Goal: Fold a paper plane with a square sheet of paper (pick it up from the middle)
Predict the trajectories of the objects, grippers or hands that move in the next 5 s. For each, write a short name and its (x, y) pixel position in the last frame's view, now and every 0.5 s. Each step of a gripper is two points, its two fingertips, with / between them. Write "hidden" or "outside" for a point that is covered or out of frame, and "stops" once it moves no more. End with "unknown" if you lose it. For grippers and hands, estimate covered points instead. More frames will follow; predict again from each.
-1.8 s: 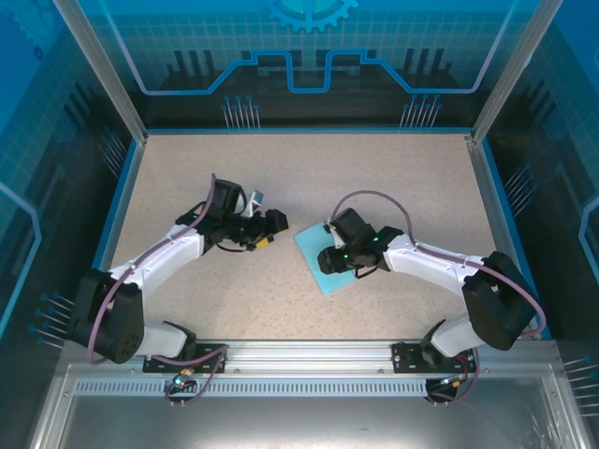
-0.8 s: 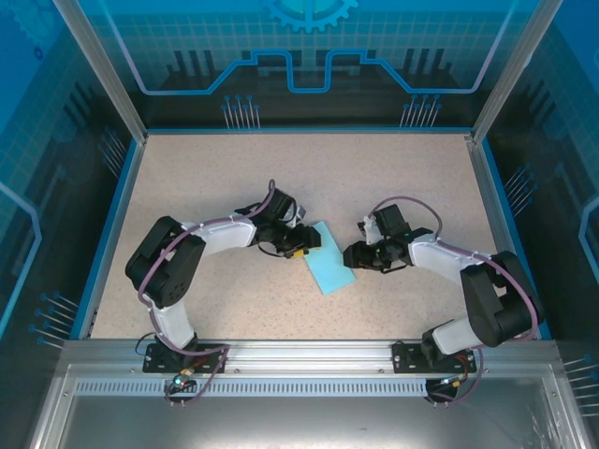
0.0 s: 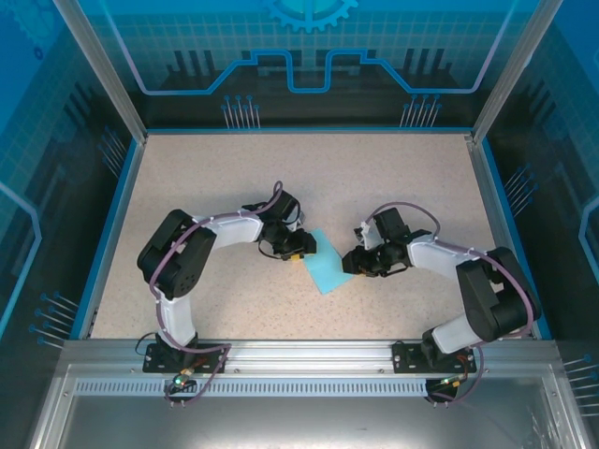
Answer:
robot's right gripper: (342, 270)/(349, 271) (343, 270)/(347, 271) (336, 269)/(338, 269) (325, 269)/(327, 269) (319, 265)/(321, 265) (317, 265)/(319, 265) (317, 265)/(320, 266) (316, 265)/(318, 265) (312, 264)/(317, 265) stops

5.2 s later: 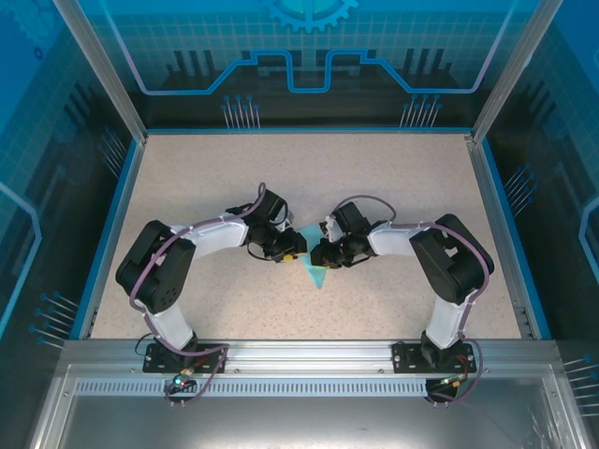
robot's left gripper: (296, 257)/(305, 254) (305, 260)/(309, 258) (304, 267)/(308, 266) stops
robot's right gripper: (311, 264)/(315, 264) (313, 265)/(313, 265) (313, 265)/(313, 265) (313, 265)/(313, 265) (322, 257)/(323, 257) (324, 261)/(324, 261) (326, 260)/(326, 260) (333, 257)/(333, 257) (329, 251)/(329, 251) stops

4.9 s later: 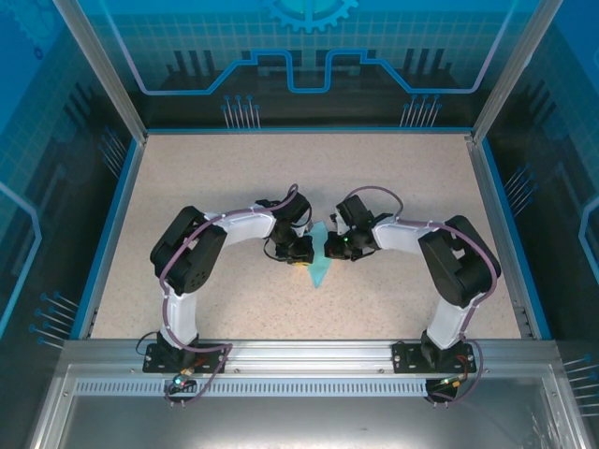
robot's left gripper: (305, 264)/(308, 264) (305, 255)/(311, 255) (318, 260)/(324, 260) (323, 270)/(327, 270) (320, 275)/(324, 275) (320, 277)/(325, 277) (318, 283)/(322, 284) (315, 289)/(318, 290) (303, 302)/(306, 303) (325, 283)/(327, 284) (319, 287)/(320, 288)

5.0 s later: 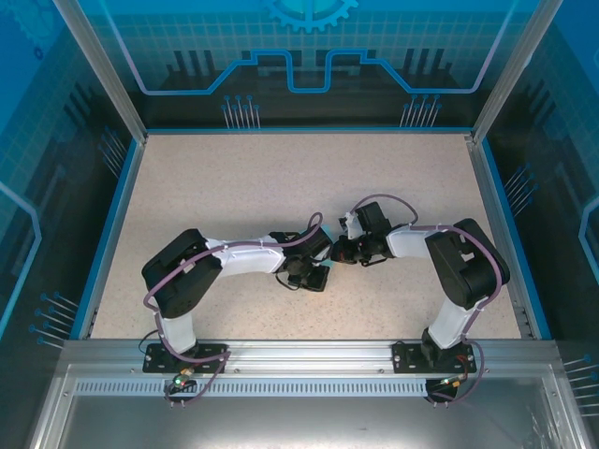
light blue paper sheet: (320, 253) (327, 253) (331, 253) (333, 253) stops
robot's left gripper: (319, 287)/(320, 288) (317, 286)/(318, 287) (318, 279)/(320, 280) (322, 267)/(323, 268) stops
robot's right gripper: (331, 258)/(331, 258) (337, 260)/(337, 261) (338, 261)/(339, 261) (340, 263)/(341, 263) (343, 263)/(346, 264) (347, 258)/(357, 261) (346, 262)/(356, 266) stops

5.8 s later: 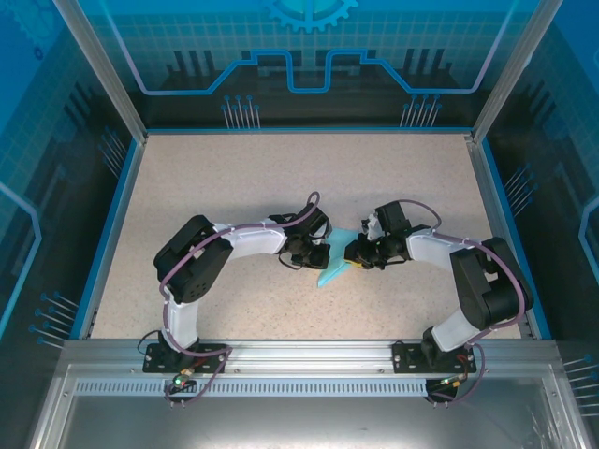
robot's left gripper: (322, 266)/(324, 266) (323, 266)/(324, 266) (323, 266)/(324, 266) (324, 265)/(325, 266) (324, 265)/(325, 266) (323, 265)/(325, 265) (324, 262)/(327, 262) (325, 273)/(327, 273) stops

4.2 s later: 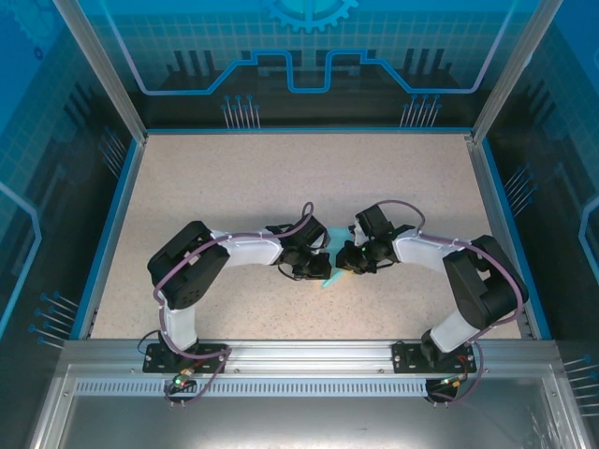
robot's left gripper: (325, 278)/(327, 278) (326, 277)/(328, 277) (325, 274)/(327, 274) (324, 268)/(326, 268) stops

